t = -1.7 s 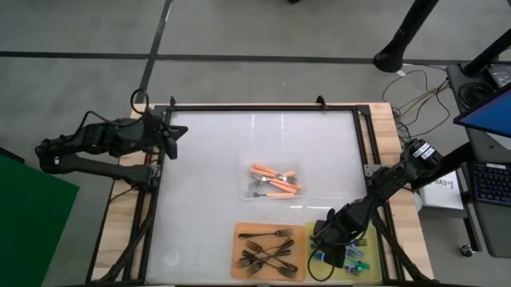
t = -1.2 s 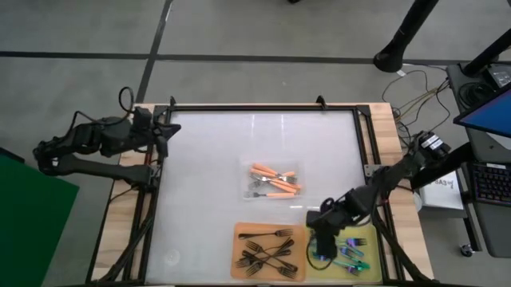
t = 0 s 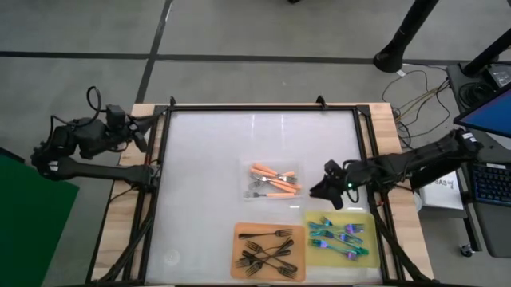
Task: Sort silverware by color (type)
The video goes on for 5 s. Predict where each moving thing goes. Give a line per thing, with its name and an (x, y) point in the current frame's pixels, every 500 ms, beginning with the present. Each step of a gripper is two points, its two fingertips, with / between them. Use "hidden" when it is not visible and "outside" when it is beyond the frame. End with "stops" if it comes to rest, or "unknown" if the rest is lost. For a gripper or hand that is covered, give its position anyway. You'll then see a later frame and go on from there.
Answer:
robot's left gripper: (158, 117)/(158, 117) (145, 120)/(145, 120) (148, 122)/(148, 122) (141, 118)/(141, 118) (141, 119)/(141, 119) (141, 118)/(141, 118) (142, 119)/(142, 119) (162, 127)/(162, 127) (180, 143)/(180, 143) (186, 151)/(186, 151) (186, 151)/(186, 151)
robot's right gripper: (310, 196)/(310, 192) (309, 176)/(309, 173) (310, 167)/(312, 163) (310, 168)/(312, 165) (319, 160)/(320, 157) (327, 148)/(328, 145) (331, 142)/(332, 139) stops

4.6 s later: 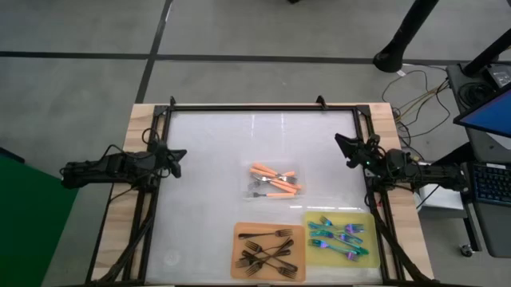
robot's left gripper: (186, 151)/(186, 151) (186, 151)/(186, 151) (188, 146)/(188, 146) (189, 141)/(189, 141) (194, 146)/(194, 146) (198, 149)/(198, 149) stops

